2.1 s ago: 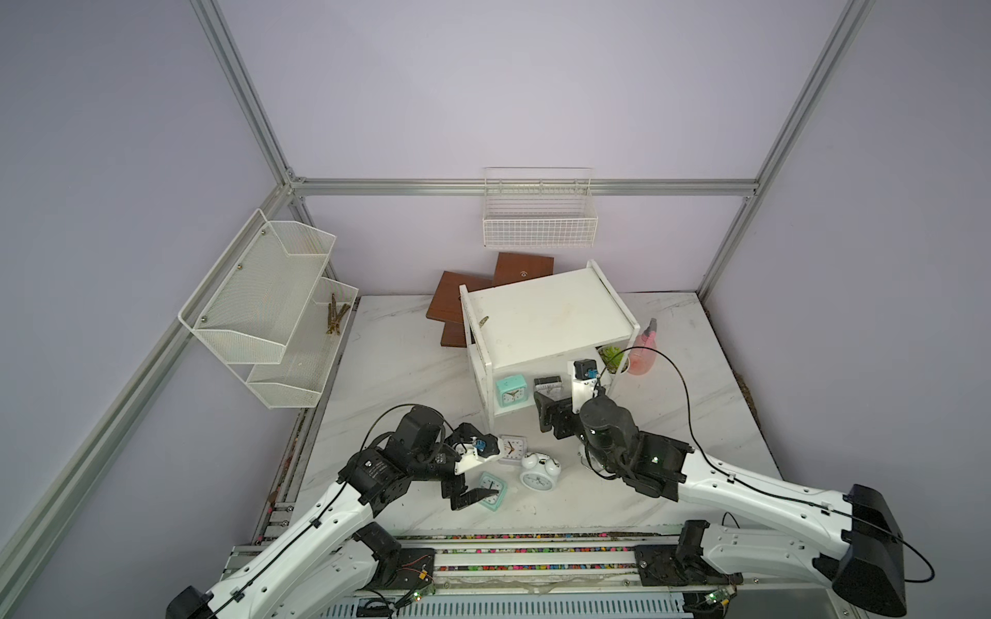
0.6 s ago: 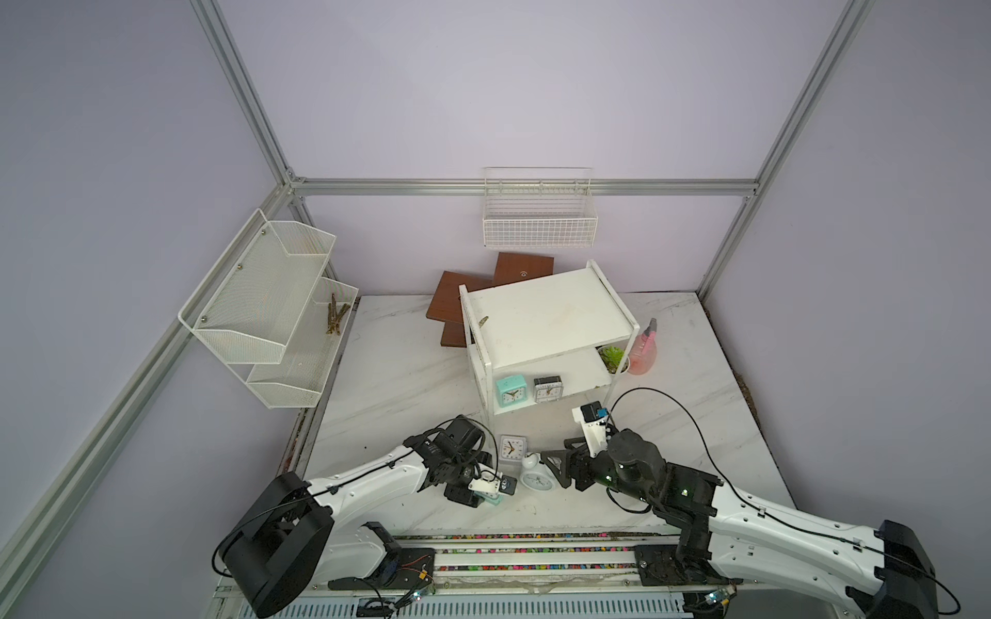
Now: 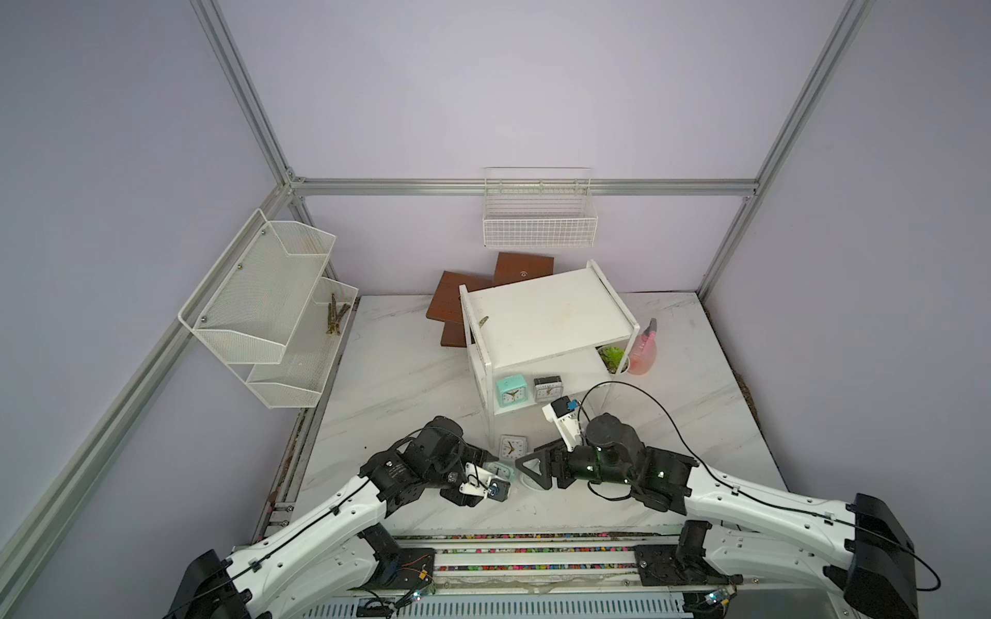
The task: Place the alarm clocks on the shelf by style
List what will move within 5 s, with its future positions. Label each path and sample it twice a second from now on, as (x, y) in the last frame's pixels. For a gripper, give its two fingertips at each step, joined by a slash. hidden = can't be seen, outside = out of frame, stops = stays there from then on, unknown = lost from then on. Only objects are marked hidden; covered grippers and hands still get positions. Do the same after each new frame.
mint square alarm clock: (499, 474) (500, 470) (511, 486) (526, 511) stops
robot's left gripper: (497, 461)/(489, 490) (501, 462)/(493, 491) (501, 460)/(493, 492) (502, 452)/(493, 500) (503, 457)/(494, 506) (503, 454)/(499, 504) (501, 444)/(503, 494) (495, 436)/(503, 485) (493, 444)/(500, 494) stops
robot's right gripper: (517, 463)/(534, 453) (497, 471)/(513, 461) (497, 471)/(508, 465) (509, 468)/(516, 462) (525, 469)/(537, 460) (529, 512)/(547, 494) (507, 521)/(548, 517) (502, 512)/(546, 526) (501, 518)/(545, 528) (507, 520)/(550, 523) (510, 517)/(550, 518)

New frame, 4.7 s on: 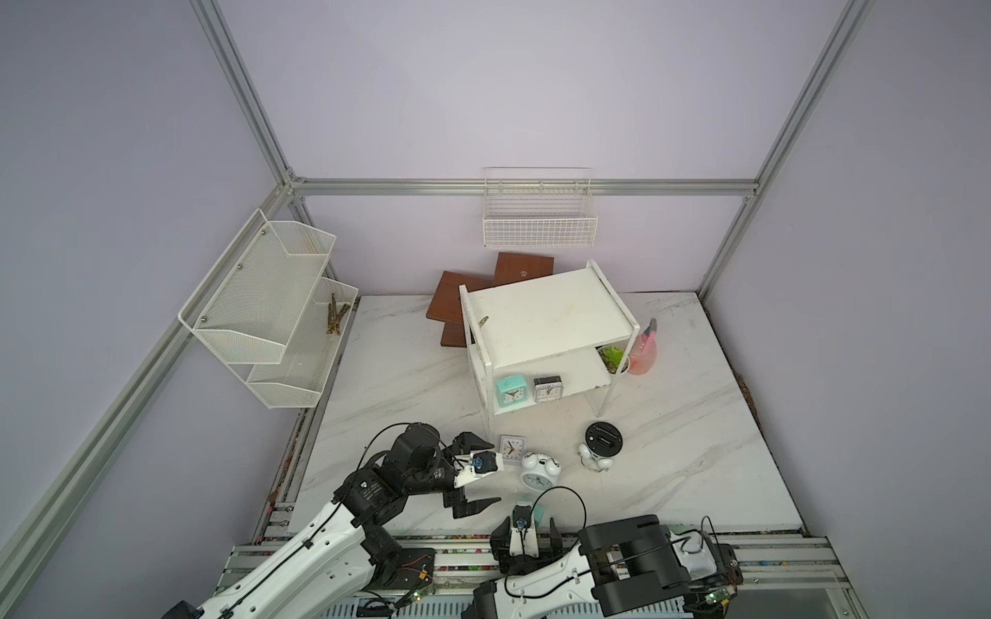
robot's left gripper: (493, 447)/(499, 497) (493, 449)/(499, 499) (494, 450)/(500, 500) (494, 450)/(500, 500) (494, 451)/(500, 500) (495, 452)/(500, 501) (495, 455)/(499, 504) (502, 471)/(499, 521) (515, 481)/(507, 523) (519, 488)/(512, 518) (517, 497)/(514, 512)
robot's right gripper: (510, 518)/(553, 520) (511, 517)/(547, 517) (516, 516)/(538, 516) (521, 498)/(542, 498) (522, 494)/(546, 488) (503, 502)/(526, 494) (507, 504)/(521, 498) (529, 496)/(541, 487) (532, 506)/(540, 494) (520, 510)/(527, 496) (520, 505)/(528, 491)

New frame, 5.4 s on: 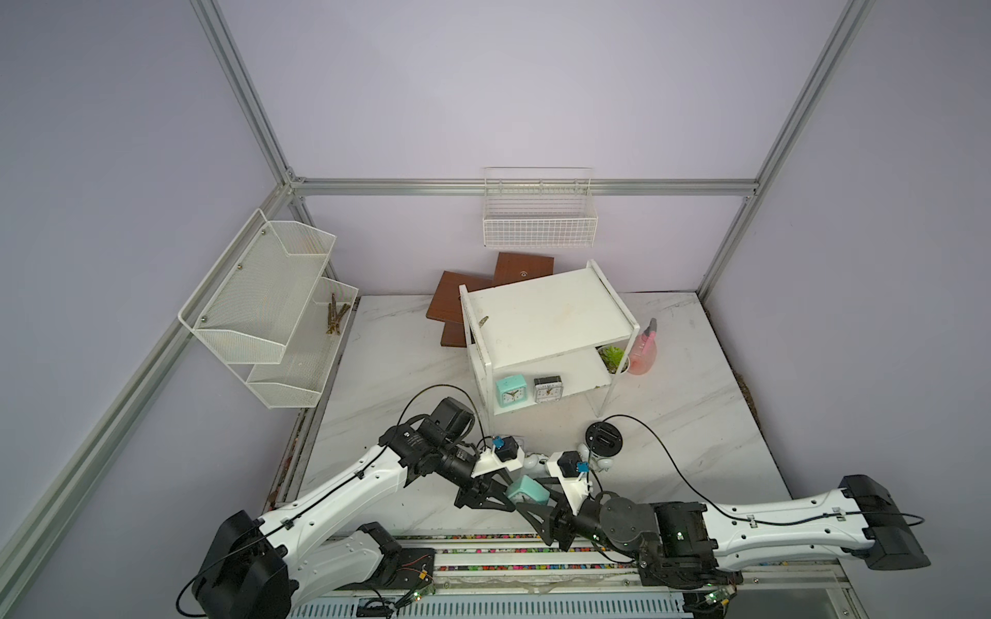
mint square alarm clock: (528, 494) (528, 475) (519, 465) (520, 458) (523, 460) (526, 452) (537, 436) (570, 405) (576, 389) (579, 382) (581, 374)
robot's left gripper: (517, 493)/(514, 508) (512, 474)/(513, 489) (506, 458)/(510, 471) (506, 458)/(510, 471) (507, 461)/(511, 474) (506, 462)/(510, 475) (503, 452)/(512, 487) stops
robot's right gripper: (517, 506)/(533, 483) (505, 474)/(540, 461) (515, 459)/(549, 460) (510, 460)/(543, 463) (506, 454)/(536, 460) (507, 454)/(529, 458) (515, 435)/(542, 434) (558, 402)/(586, 398) (567, 387)/(595, 382) (572, 378)/(600, 374) (567, 376)/(594, 371)

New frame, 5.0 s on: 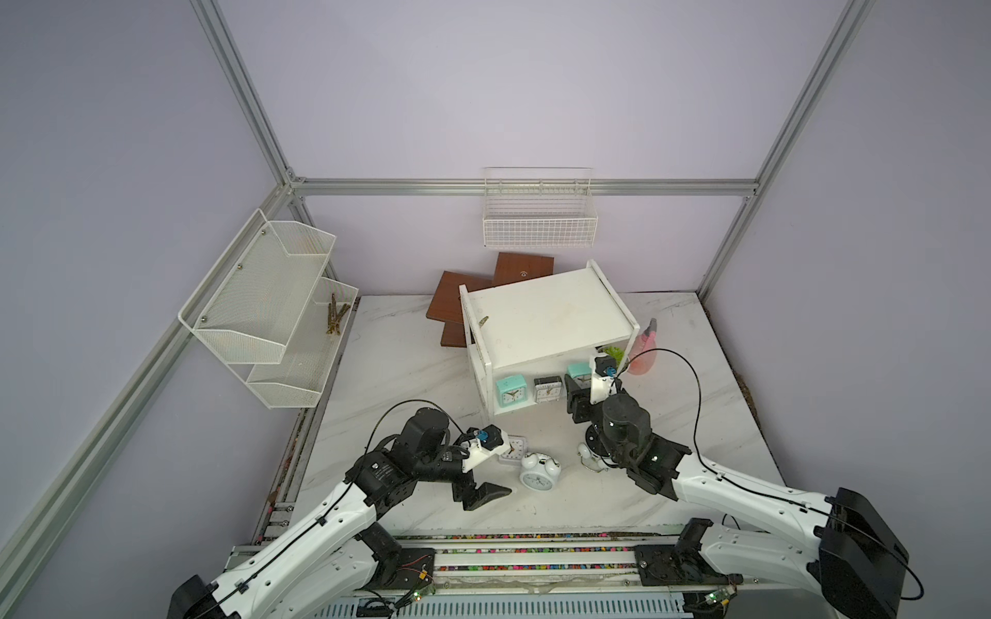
robot's right gripper: (567, 376)/(594, 371) (567, 374)/(593, 370) (569, 364)/(596, 362) (566, 361)/(592, 358) (568, 363)/(598, 360) (575, 367)/(609, 363) (573, 397)/(601, 390) (562, 412)/(581, 404) (551, 406)/(568, 399) (547, 398)/(561, 392) (542, 392)/(556, 387)

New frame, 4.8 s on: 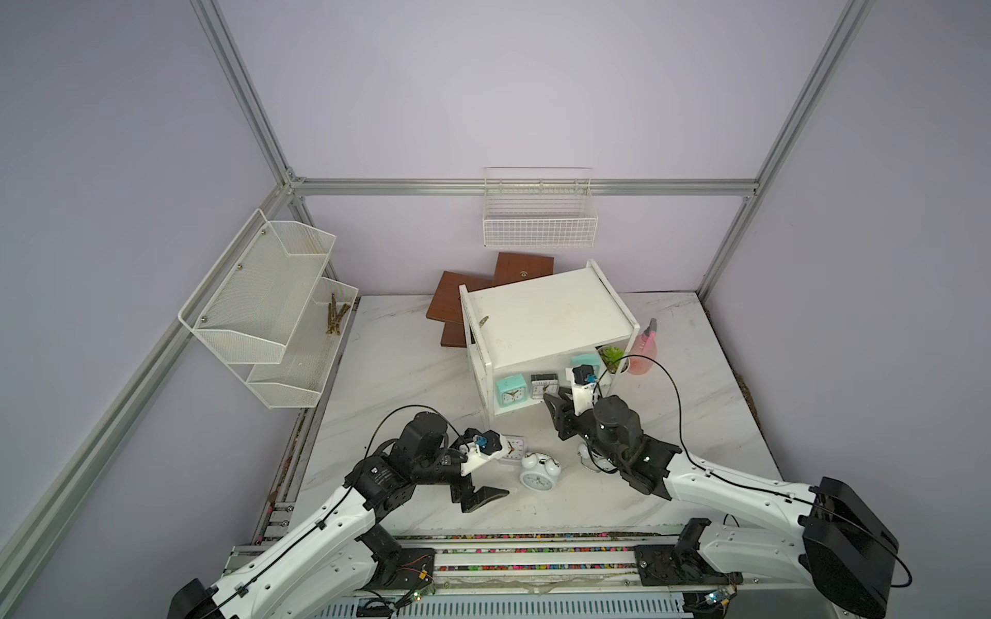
grey square alarm clock: (545, 385) (542, 376) (540, 371) (540, 371) (540, 371) (539, 369) (538, 367) stops
robot's left gripper: (498, 449)/(507, 492) (498, 450)/(506, 494) (497, 452)/(505, 496) (498, 450)/(503, 493) (504, 445)/(504, 489) (507, 440)/(507, 483) (505, 435)/(507, 477) (505, 424)/(509, 465) (506, 428)/(509, 464) stops
robot's right gripper: (544, 396)/(558, 390) (542, 385)/(556, 380) (542, 381)/(556, 377) (553, 414)/(571, 408) (566, 453)/(584, 447) (560, 475)/(579, 466) (556, 482)/(574, 473) stops

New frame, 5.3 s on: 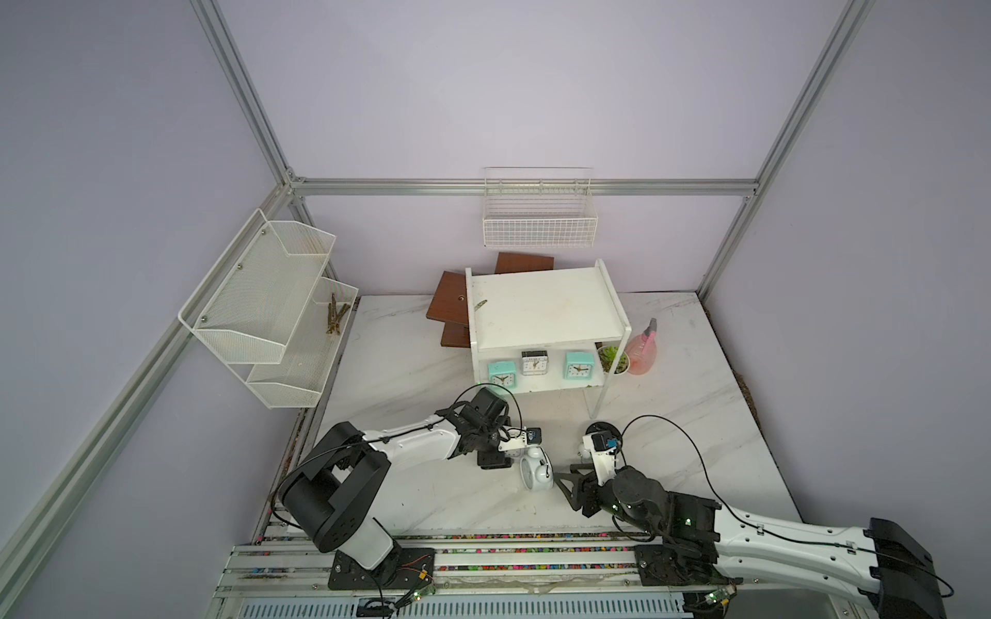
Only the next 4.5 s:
white square alarm clock: (511, 447) (509, 444) (509, 443) (513, 449) (513, 449) (527, 455) (532, 457) (535, 446) (536, 433) (526, 419)
robot's left gripper: (511, 435)/(511, 463) (500, 440)/(500, 466) (506, 424)/(510, 453) (508, 434)/(510, 465) (508, 432)/(510, 469) (505, 434)/(508, 485) (505, 430)/(510, 481) (509, 429)/(513, 473) (513, 421)/(514, 450) (516, 426)/(515, 446)
robot's right gripper: (554, 476)/(570, 468) (560, 471)/(577, 464) (539, 455)/(556, 449) (511, 459)/(530, 453) (508, 457)/(518, 453) (534, 465)/(541, 458) (539, 465)/(545, 457) (543, 459)/(546, 451) (545, 442)/(545, 435) (533, 430)/(532, 425)

